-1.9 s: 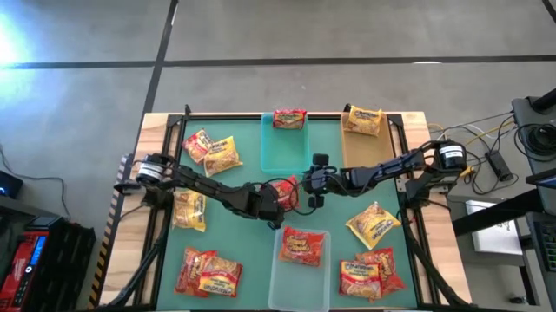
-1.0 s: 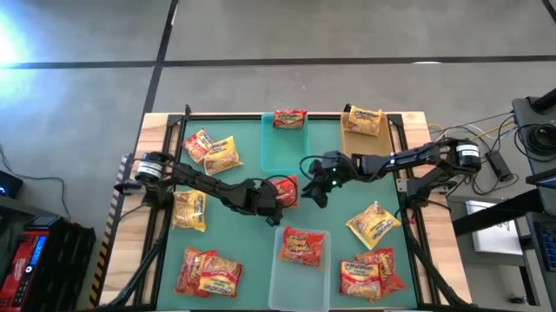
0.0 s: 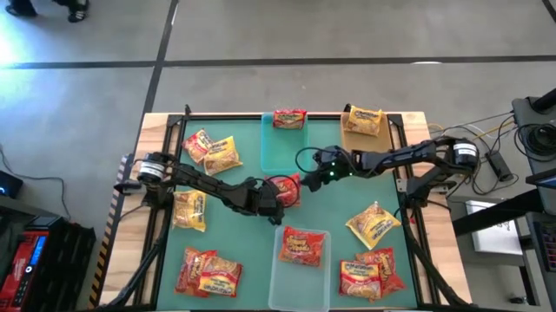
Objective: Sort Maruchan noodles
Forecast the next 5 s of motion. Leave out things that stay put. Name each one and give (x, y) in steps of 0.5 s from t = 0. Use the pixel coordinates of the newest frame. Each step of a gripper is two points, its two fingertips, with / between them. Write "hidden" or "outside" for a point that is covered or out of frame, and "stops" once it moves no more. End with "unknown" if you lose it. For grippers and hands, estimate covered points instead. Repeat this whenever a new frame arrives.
red noodle packet: (282, 190) (283, 190) (283, 189) (284, 188) (284, 188) (284, 189) (284, 188) (289, 187) (295, 197) (299, 220) (304, 243)
robot's left gripper: (270, 196)/(273, 199) (271, 195)/(274, 198) (272, 192)/(275, 195) (276, 194)/(279, 197) (276, 192)/(279, 195) (273, 188)/(276, 191) (269, 183)/(272, 186) (245, 175)/(249, 176) stops
robot's right gripper: (300, 183)/(306, 179) (291, 183)/(297, 181) (287, 188)/(292, 185) (288, 188)/(292, 185) (289, 190)/(293, 187) (289, 190)/(292, 187) (288, 189)/(291, 187) (293, 185)/(295, 183) (301, 192)/(303, 189) (307, 226)/(308, 221) (307, 239)/(308, 233)

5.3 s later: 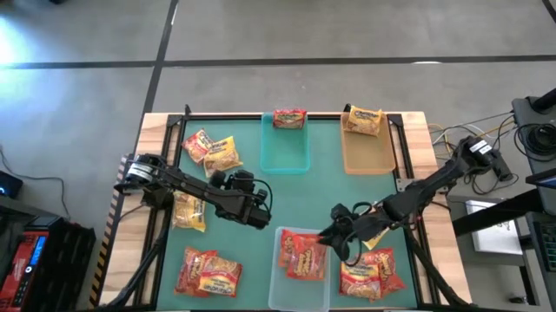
yellow noodle packet: (373, 224) (368, 223) (363, 222) (359, 220) (330, 213) (323, 210) (315, 205) (310, 200) (310, 199) (303, 197) (301, 195)
robot's left gripper: (242, 173)/(246, 175) (243, 174)/(247, 175) (243, 174)/(247, 175) (244, 174)/(248, 176) (245, 174)/(249, 176) (245, 174)/(249, 176) (251, 175)/(255, 177) (294, 186)/(297, 190) (301, 196)/(304, 199) (293, 196)/(295, 199) (293, 195)/(295, 199)
robot's right gripper: (318, 241)/(320, 236) (348, 235)/(351, 230) (384, 248)/(387, 245) (375, 222)/(377, 219) (341, 209)/(342, 206) (337, 223)/(338, 220) (325, 213)/(326, 210) (331, 207)/(332, 204) (338, 204)/(339, 198) (334, 192)/(340, 183) (321, 196)/(326, 192)

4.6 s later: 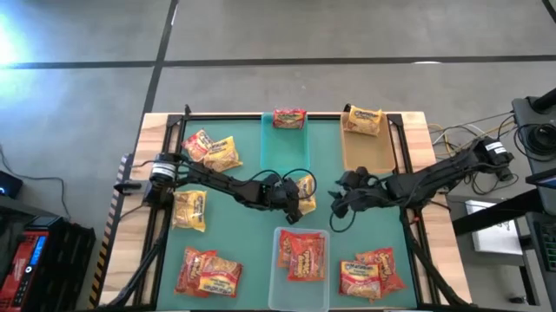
yellow noodle packet: (301, 196) (301, 195) (302, 194) (303, 194) (304, 193) (306, 193) (319, 193) (322, 194) (323, 194) (321, 192) (319, 190)
robot's left gripper: (293, 195)/(295, 199) (293, 195)/(295, 199) (293, 194)/(295, 197) (292, 193)/(295, 196) (294, 191)/(297, 195) (294, 193)/(296, 196) (282, 187)/(285, 190) (289, 186)/(291, 189) (309, 192)/(311, 196) stops
robot's right gripper: (329, 192)/(335, 183) (321, 193)/(326, 188) (314, 191)/(320, 187) (300, 195)/(310, 191) (301, 195)/(309, 190) (305, 195)/(309, 192) (318, 192)/(321, 188) (323, 192)/(326, 188) (323, 189)/(329, 182) (324, 189)/(331, 181) (323, 188)/(334, 179)

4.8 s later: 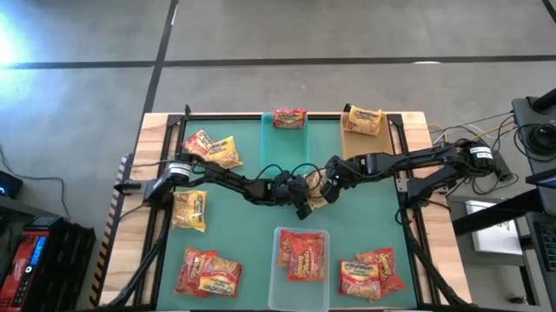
yellow noodle packet: (319, 190) (318, 190) (317, 190) (316, 189) (323, 185) (336, 173) (352, 154) (362, 142) (363, 141) (363, 142) (358, 149)
robot's right gripper: (325, 188)/(335, 179) (317, 187)/(328, 177) (313, 191)/(323, 182) (315, 187)/(318, 184) (320, 185)/(322, 183) (327, 178)/(327, 178) (349, 148)/(349, 148) (362, 139)/(362, 138) (359, 128)/(359, 123) (368, 118)/(369, 114) (344, 174)/(345, 172)

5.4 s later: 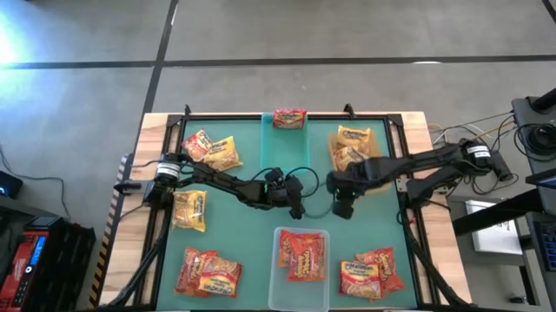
yellow noodle packet: (352, 163) (354, 158) (356, 152) stops
red noodle packet: (381, 272) (381, 272) (381, 272) (381, 272) (381, 272) (381, 272) (380, 266) (375, 239) (369, 230) (360, 221) (338, 215)
orange plastic bin: (359, 162) (360, 155) (361, 148) stops
yellow noodle packet: (354, 140) (355, 133) (356, 127) stops
robot's left gripper: (298, 186)/(300, 190) (298, 190)/(300, 193) (298, 190)/(300, 193) (297, 193)/(300, 196) (282, 200)/(285, 203) (264, 198)/(267, 200) stops
robot's right gripper: (340, 197)/(341, 194) (343, 202)/(344, 199) (348, 177)/(350, 175) (342, 195)/(344, 192) (344, 243)/(346, 240) (370, 287)/(372, 284) (385, 297)/(387, 294) (375, 249)/(377, 246) (361, 225)/(363, 223) (386, 227)/(389, 225) (361, 217)/(363, 215)

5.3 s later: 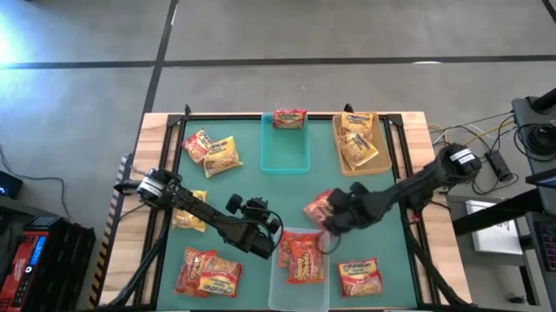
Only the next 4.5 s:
red noodle packet: (325, 211) (321, 211) (318, 210) (315, 208) (311, 206) (310, 206) (308, 206) (308, 203) (309, 192) (312, 192)
robot's left gripper: (263, 198)/(267, 201) (263, 198)/(267, 201) (264, 198)/(267, 201) (266, 199)/(269, 201) (297, 200)/(300, 204) (301, 203)/(304, 206) (296, 209)/(298, 212) (297, 207)/(299, 210) (293, 187)/(295, 190) (302, 198)/(304, 201)
robot's right gripper: (334, 205)/(336, 203) (327, 220)/(329, 217) (331, 228)/(332, 225) (317, 223)/(318, 220) (329, 214)/(330, 210) (325, 211)/(325, 208) (311, 207)/(311, 204) (314, 203)/(314, 200) (330, 197)/(331, 194) (334, 194)/(336, 187)

